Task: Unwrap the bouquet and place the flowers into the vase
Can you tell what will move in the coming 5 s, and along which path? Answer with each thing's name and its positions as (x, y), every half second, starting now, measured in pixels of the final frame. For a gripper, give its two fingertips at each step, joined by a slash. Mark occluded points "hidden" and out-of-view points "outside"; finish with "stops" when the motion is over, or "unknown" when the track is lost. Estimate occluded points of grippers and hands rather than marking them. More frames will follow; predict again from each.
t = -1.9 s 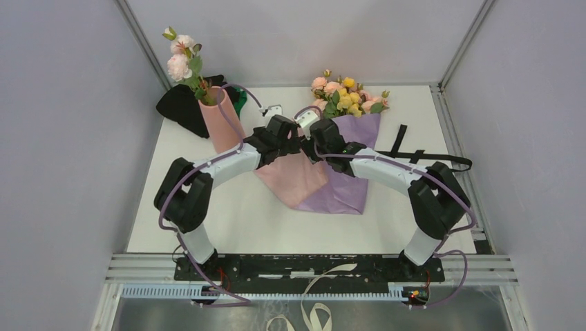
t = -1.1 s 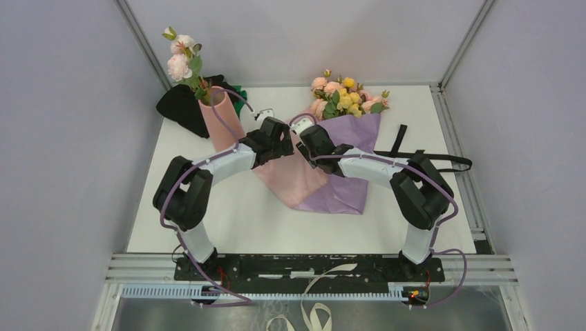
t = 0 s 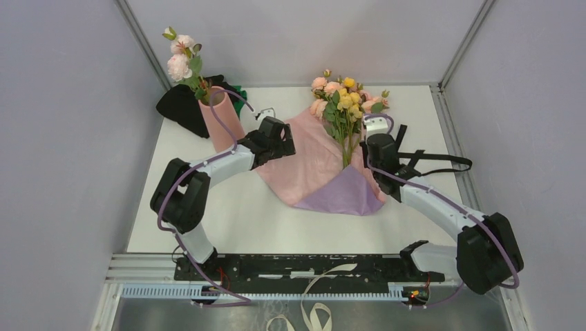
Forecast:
pink and purple wrapping paper: (323, 162) (327, 161) (330, 161) (335, 162) (340, 162) stops
robot's left gripper: (268, 153)/(291, 148) (280, 148)/(303, 144) (283, 146)/(306, 142) (301, 133)/(324, 130) (302, 143)/(324, 141) (294, 144)/(316, 141) (294, 137)/(314, 132) (291, 128)/(311, 122) (296, 125)/(318, 121) (317, 151)/(340, 152) (313, 179)/(336, 184)
robot's right gripper: (370, 150)/(370, 150) (387, 162)/(388, 162) (394, 155)/(405, 157) (392, 140)/(404, 141) (371, 141)/(382, 141) (365, 152)/(375, 152) (356, 140)/(366, 140) (354, 137)/(363, 137) (358, 139)/(368, 138) (360, 150)/(371, 149) (361, 141)/(372, 140)

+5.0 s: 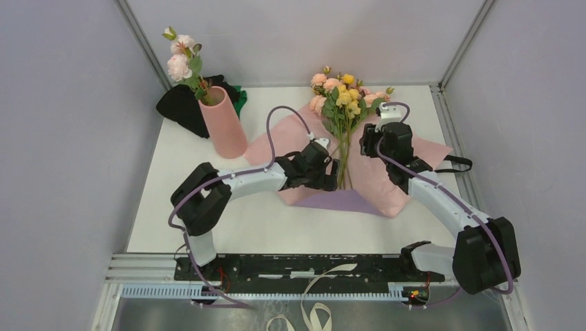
pink and purple wrapping paper: (342, 160) (345, 169) (346, 175) stops
robot's left gripper: (313, 181)/(336, 186) (320, 201)/(344, 209) (306, 207)/(330, 214) (290, 164)/(314, 162) (291, 163)/(316, 162) (293, 164)/(317, 162) (294, 167)/(318, 165) (298, 160)/(322, 159) stops
robot's right gripper: (361, 140)/(372, 139) (352, 142)/(363, 140) (339, 123)/(350, 122) (336, 135)/(346, 133) (340, 141)/(341, 141) (340, 139)/(340, 139) (339, 129)/(339, 129) (340, 132)/(340, 132) (337, 142)/(341, 141) stops

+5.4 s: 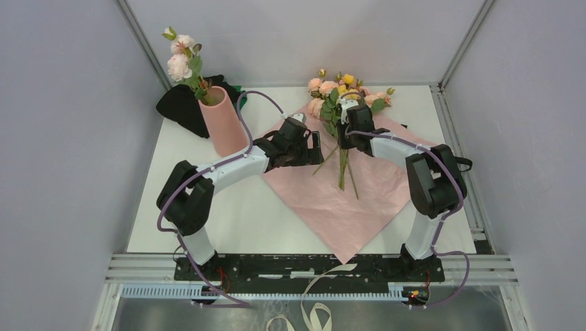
peach rose stem: (332, 114) (332, 114) (332, 112) (331, 113) (331, 116) (331, 116) (331, 113) (319, 88) (286, 43) (253, 23) (228, 29)
robot's left gripper: (299, 161)/(322, 159) (299, 161)/(322, 159) (302, 152)/(326, 150) (317, 126)/(336, 123) (329, 131)/(342, 123) (332, 126)/(342, 121) (341, 122)/(342, 122) (331, 111)/(331, 111) (304, 52)/(304, 52) (235, 20)/(235, 20) (192, 15)/(192, 15)
robot's right gripper: (339, 142)/(342, 141) (340, 144)/(340, 144) (342, 129)/(342, 129) (341, 136)/(341, 136) (339, 136)/(339, 136) (339, 135)/(339, 135) (340, 136)/(340, 136) (339, 126)/(362, 119) (349, 132)/(373, 127) (342, 145)/(364, 139) (337, 149)/(358, 143)

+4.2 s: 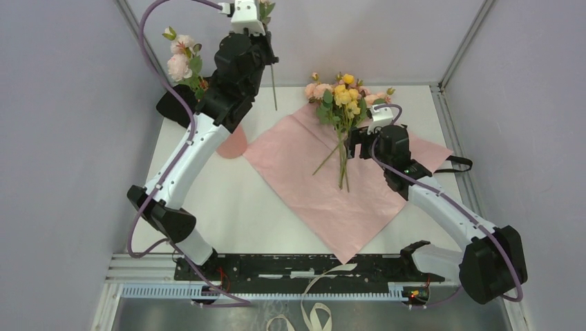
peach rose stem: (266, 20) (241, 26) (216, 32) (191, 38) (200, 72) (202, 76) stops
robot's left gripper: (268, 33)/(268, 33) (208, 16)/(209, 16) (190, 24)/(191, 24) (202, 60)/(214, 58) (189, 68)/(220, 59) (259, 86)/(290, 86) (309, 102)/(334, 102) (321, 127)/(342, 124) (328, 132)/(347, 126) (330, 137)/(346, 131) (339, 134)/(340, 134)
robot's right gripper: (345, 141)/(368, 136) (339, 147)/(361, 141) (336, 149)/(357, 143) (335, 154)/(356, 148) (334, 156)/(354, 149) (336, 155)/(356, 149) (367, 140)/(389, 139) (372, 147)/(395, 147) (374, 149)/(396, 150) stops

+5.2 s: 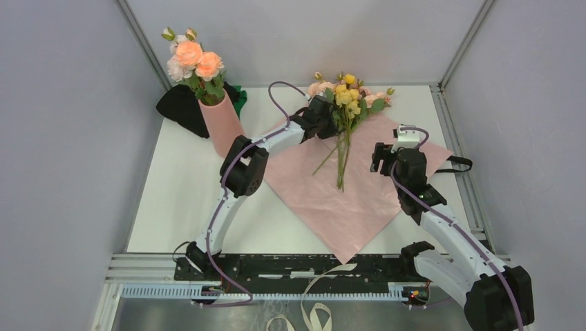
peach rose stem: (332, 116) (297, 84) (261, 52) (227, 25) (204, 23) (181, 20) (178, 41) (176, 62) (180, 82) (182, 95) (182, 96)
robot's left gripper: (339, 133)/(339, 133) (336, 104)/(336, 104) (288, 66)/(288, 66) (234, 50)/(234, 50) (194, 29)/(194, 29) (195, 34)/(195, 34) (202, 77)/(215, 72) (202, 88)/(229, 77) (204, 110)/(229, 95) (245, 123)/(271, 114) (309, 134)/(330, 133)
robot's right gripper: (373, 154)/(395, 154) (370, 157)/(391, 156) (364, 157)/(385, 156) (358, 160)/(377, 159) (356, 162)/(375, 160) (356, 162)/(375, 161) (355, 163)/(374, 161) (353, 164)/(371, 162) (350, 163)/(367, 161) (350, 164)/(368, 162) (364, 151)/(384, 151)

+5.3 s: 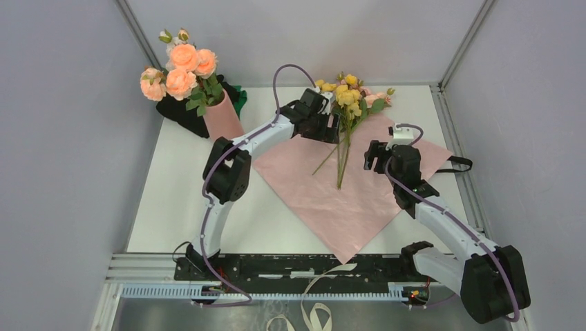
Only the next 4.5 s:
pale pink flower stem: (347, 117) (347, 117) (347, 117) (346, 117) (346, 116) (342, 111) (326, 85) (291, 59) (255, 36) (231, 26)
robot's left gripper: (319, 138)/(338, 142) (331, 145)/(344, 147) (335, 139)/(345, 139) (337, 139)/(346, 139) (341, 138)/(341, 138) (336, 138)/(336, 138) (328, 108)/(328, 108) (308, 111)/(308, 111) (265, 61)/(265, 61) (216, 38)/(216, 38)
robot's right gripper: (366, 153)/(386, 153) (366, 157)/(386, 157) (368, 160)/(388, 160) (369, 161)/(389, 160) (369, 162)/(390, 161) (369, 163)/(389, 162) (368, 165)/(388, 164) (363, 166)/(383, 165) stops

